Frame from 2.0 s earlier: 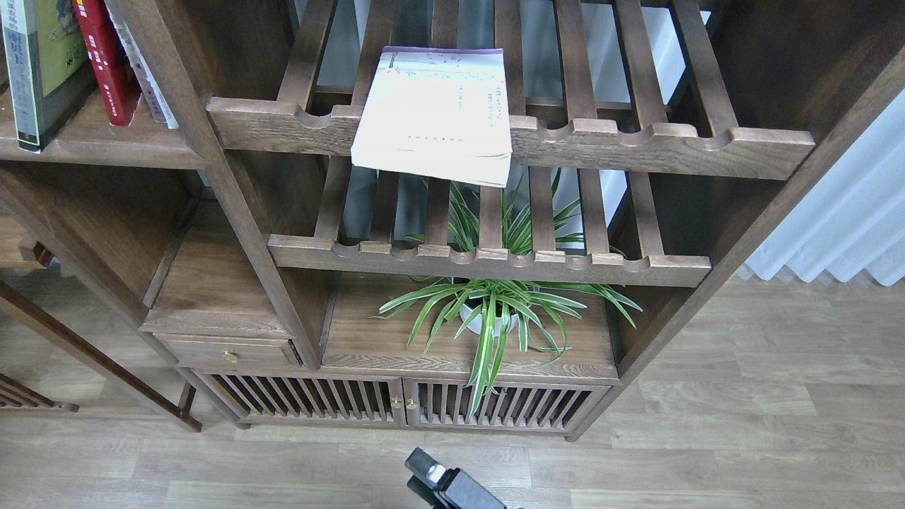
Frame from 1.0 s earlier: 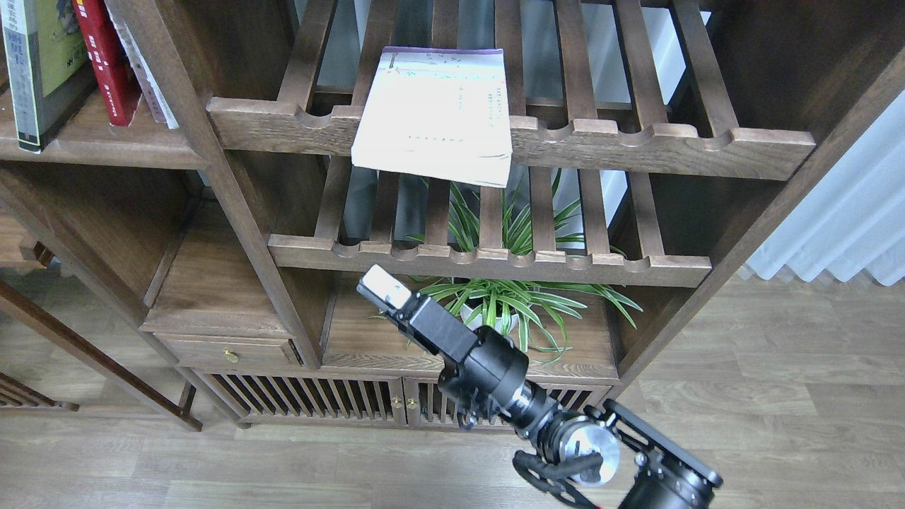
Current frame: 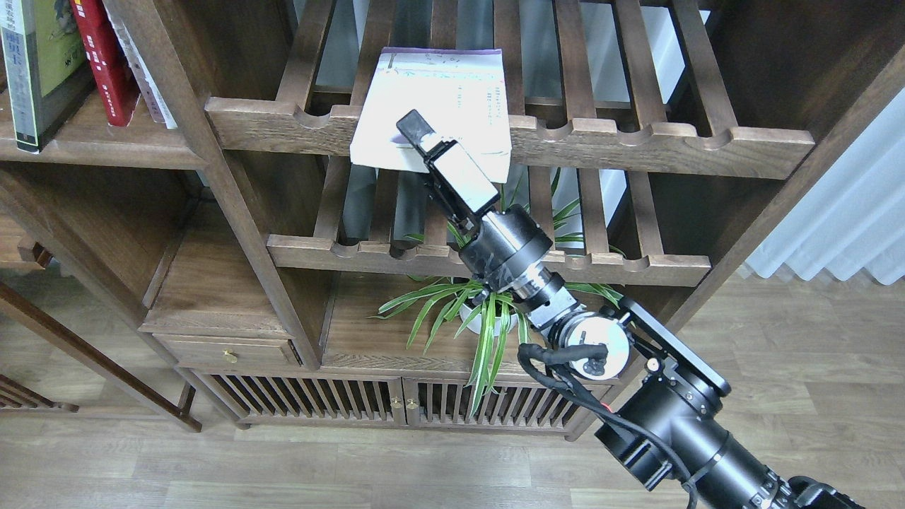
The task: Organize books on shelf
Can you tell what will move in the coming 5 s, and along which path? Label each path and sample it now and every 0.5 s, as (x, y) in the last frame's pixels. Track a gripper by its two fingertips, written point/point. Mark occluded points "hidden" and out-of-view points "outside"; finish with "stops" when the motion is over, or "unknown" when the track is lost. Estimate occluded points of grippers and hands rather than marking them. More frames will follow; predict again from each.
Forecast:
white paperback book: (433, 116) (434, 113) (443, 86) (409, 174) (390, 252) (390, 346) (367, 379) (365, 405) (369, 415) (304, 389) (235, 360)
robot's left gripper: outside outside outside outside/(39, 343) (62, 337)/(135, 365) (134, 335)/(200, 365) (261, 343)/(316, 376) (333, 348)/(359, 365) (350, 364)/(353, 366) (314, 379)/(318, 381) (220, 331)/(221, 332)
robot's right gripper: (441, 106)/(375, 160) (427, 112)/(385, 144) (404, 138)/(401, 141) (372, 225)/(369, 228) (361, 320)/(358, 324) (370, 407)/(367, 411) (343, 454)/(341, 458) (341, 478)/(338, 483) (343, 483)/(341, 489) (372, 439)/outside (387, 443)/outside

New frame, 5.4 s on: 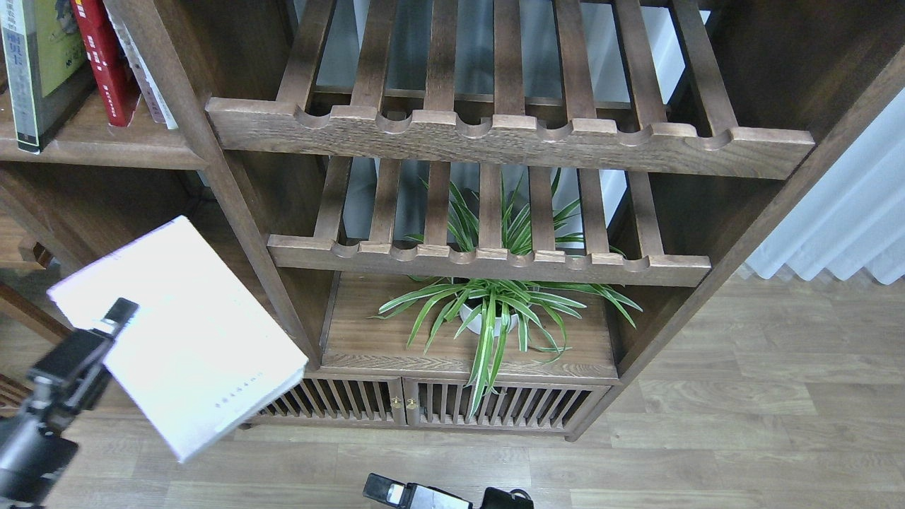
white paperback book: (180, 336) (60, 266) (21, 174) (14, 115) (17, 54) (17, 35) (10, 15) hidden hidden hidden (10, 4)
robot's left gripper: (89, 287)/(92, 288) outside outside outside outside outside outside outside outside outside outside

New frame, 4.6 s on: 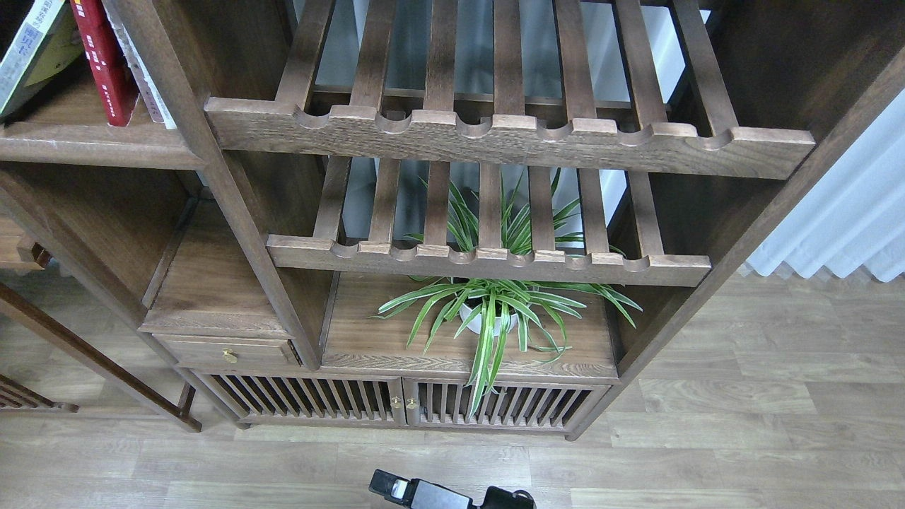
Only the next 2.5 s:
white paperback book: hidden (10, 6) (10, 15) (13, 23) stops
robot's left gripper: outside outside outside outside outside (35, 124)/(75, 162)
robot's right gripper: (394, 444)/outside (393, 443)/outside (393, 443)/outside (402, 428)/(371, 500) (397, 392)/(363, 461) (405, 355)/(367, 419)

